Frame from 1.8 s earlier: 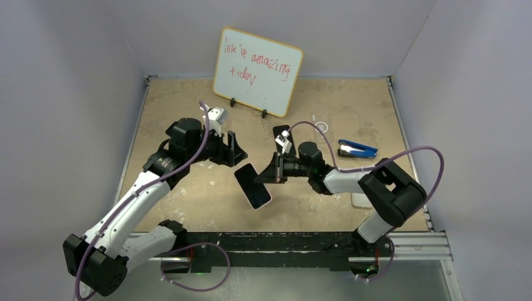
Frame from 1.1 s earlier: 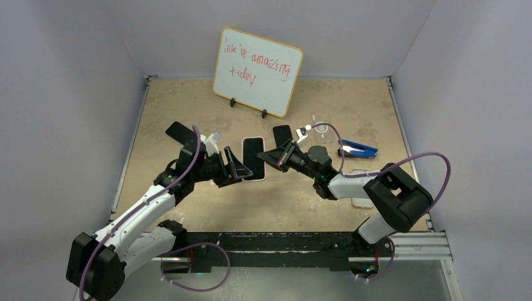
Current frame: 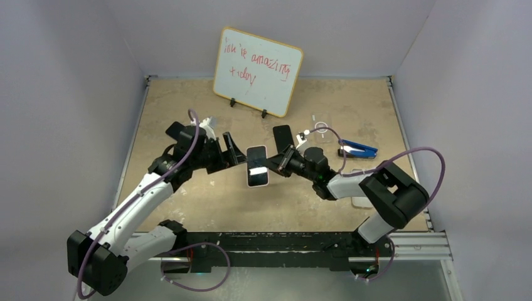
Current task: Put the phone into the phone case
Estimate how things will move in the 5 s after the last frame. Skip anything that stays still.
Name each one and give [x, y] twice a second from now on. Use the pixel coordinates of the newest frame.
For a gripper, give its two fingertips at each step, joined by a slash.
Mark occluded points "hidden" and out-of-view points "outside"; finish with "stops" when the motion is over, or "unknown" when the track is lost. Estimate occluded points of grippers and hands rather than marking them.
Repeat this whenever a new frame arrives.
phone in pink case: [258, 165] [251, 187] [252, 191] stops
beige phone case: [362, 189] [362, 189] [362, 189] [362, 189] [362, 189] [362, 189] [350, 188] [320, 189] [296, 186] [291, 185] [291, 185]
robot's left gripper: [230, 164]/[247, 159] [207, 154]/[230, 154] [203, 156]/[226, 157] [201, 153]/[225, 156] stops
robot's right gripper: [262, 162]/[262, 162] [254, 182]/[254, 182] [258, 181]/[266, 184] [309, 165]/[320, 170] [341, 174]/[350, 178] [346, 175]/[354, 179] [345, 175]/[345, 175] [308, 176]/[308, 176] [280, 173]/[281, 173] [269, 148]/[290, 146] [275, 136]/[297, 134]

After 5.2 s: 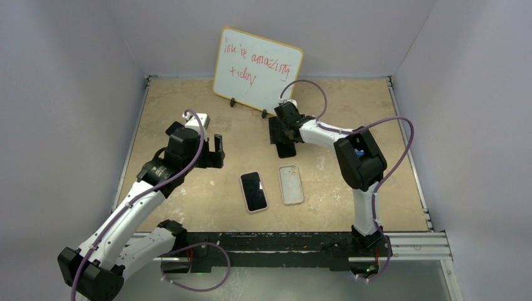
black phone: [284, 141] [285, 142] [290, 146] [302, 152] [310, 158] [311, 163] [312, 164] [314, 166] [316, 168] [319, 167] [317, 171]
beige phone case: [291, 185] [291, 185] [291, 186] [292, 192] [292, 195] stops
robot's left gripper: [200, 151]/[224, 154] [199, 151]/[223, 154] [200, 152]/[224, 154] [202, 153]/[225, 156] [205, 155]/[227, 158] [230, 164]/[247, 166] [254, 175]/[269, 179] [269, 184]/[282, 188] [274, 187]/[286, 191] [281, 187]/[290, 190] [284, 186]/[285, 186]
robot's right gripper: [275, 140]/[296, 137] [276, 137]/[291, 135] [283, 143]/[299, 141] [299, 153]/[316, 151] [303, 152]/[319, 151] [303, 159]/[319, 157] [300, 162]/[320, 160] [302, 163]/[318, 161] [308, 167]/[324, 165] [311, 164]/[328, 164] [308, 168]/[324, 169]

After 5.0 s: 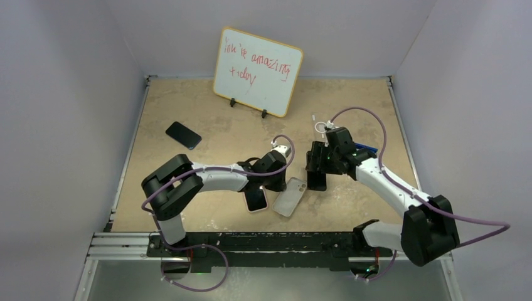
black phone: [317, 171] [306, 177] [294, 177] [283, 179] stops
beige phone case: [289, 197] [284, 185] stops
robot's left gripper: [284, 186]/[285, 186] [272, 175]/[274, 175] [254, 171]/[267, 168] [239, 167]/[259, 164] [236, 168]/[257, 166] [236, 169]/[256, 167] [243, 172]/[261, 170] [263, 179]/[275, 179] [272, 182]/[278, 182] [276, 181]/[279, 181] [277, 182]/[281, 182]
robot's right gripper: [308, 168]/[324, 169] [298, 173]/[313, 177] [284, 176]/[298, 179] [275, 174]/[289, 178] [275, 178]/[290, 181] [275, 177]/[291, 180] [277, 175]/[293, 178] [289, 178]/[297, 180] [289, 182]/[295, 184] stops

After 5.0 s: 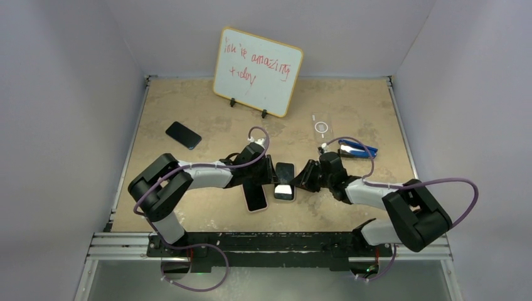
black phone: [284, 181] [287, 186] [287, 186] [286, 186] [287, 186] [286, 186] [285, 186] [285, 185] [283, 181] [281, 171] [281, 162]
beige phone case: [284, 183] [287, 187] [287, 187] [287, 187] [287, 187] [286, 187] [285, 186] [285, 186] [283, 183] [282, 172] [281, 161]
robot's left gripper: [277, 182]/[281, 182] [278, 189]/[285, 188] [275, 191]/[284, 190] [280, 201]/[283, 200] [280, 200]/[284, 200] [271, 181]/[277, 179] [275, 186]/[278, 185] [275, 186]/[277, 185] [273, 185]/[277, 184] [268, 147]/[284, 147] [257, 138]/[268, 139]
robot's right gripper: [290, 182]/[293, 184] [291, 184]/[298, 187] [294, 188]/[300, 190] [296, 194]/[298, 195] [296, 194]/[298, 195] [291, 187]/[299, 190] [286, 181]/[293, 185] [286, 179]/[289, 183] [285, 181]/[285, 181] [285, 166]/[286, 166] [285, 159]/[285, 159]

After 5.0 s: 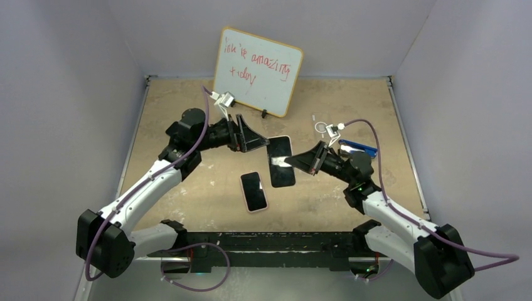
black phone: [281, 161] [281, 161] [280, 161] [280, 160] [282, 153] [285, 147] [284, 152] [280, 159] [279, 161] stops
beige phone case: [281, 160] [281, 160] [280, 160] [280, 159] [282, 153] [285, 147] [284, 152] [280, 159] [279, 161] stops
robot's left gripper: [259, 139]/[269, 141] [268, 143]/[270, 146] [270, 144]/[270, 144] [269, 145]/[269, 145] [266, 152]/[270, 151] [279, 162]/[279, 162] [276, 165]/[279, 164] [274, 156]/[277, 155] [275, 154]/[276, 153] [273, 150]/[274, 150] [270, 153]/[271, 153]
robot's right gripper: [286, 158]/[286, 158] [286, 158]/[286, 158] [285, 158]/[285, 158] [284, 159]/[284, 159] [287, 149]/[287, 149] [290, 145]/[290, 145] [290, 150]/[290, 150] [285, 157]/[285, 157] [283, 162]/[284, 163] [284, 170]/[285, 172] [284, 174]/[284, 174]

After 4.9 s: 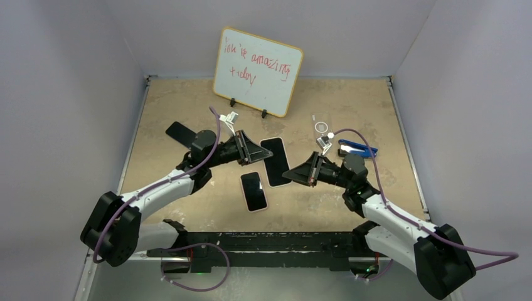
black phone: [276, 162] [275, 168] [275, 171] [275, 171] [282, 186] [286, 191] stops
beige phone case: [276, 162] [275, 168] [275, 171] [275, 171] [282, 187] [286, 192] stops
clear case with white ring: [322, 127] [322, 127] [322, 127] [322, 127] [322, 127] hidden hidden hidden hidden hidden [288, 144]
robot's left gripper: [270, 153]/[271, 153] [271, 161]/[272, 160] [272, 162]/[272, 162] [265, 161]/[271, 160] [230, 147]/[250, 152] [215, 147]/[237, 153] [205, 144]/[229, 148] [201, 143]/[225, 146] [198, 142]/[222, 145] [197, 142]/[221, 145] [194, 142]/[218, 144]
robot's right gripper: [284, 174]/[284, 174] [283, 167]/[285, 170] [280, 163]/[280, 164] [280, 164]/[280, 164] [287, 180]/[287, 180] [289, 180]/[298, 183] [300, 143]/[312, 144] [308, 137]/[318, 138] [309, 139]/[317, 139] [310, 141]/[310, 141] [284, 154]/[284, 154]

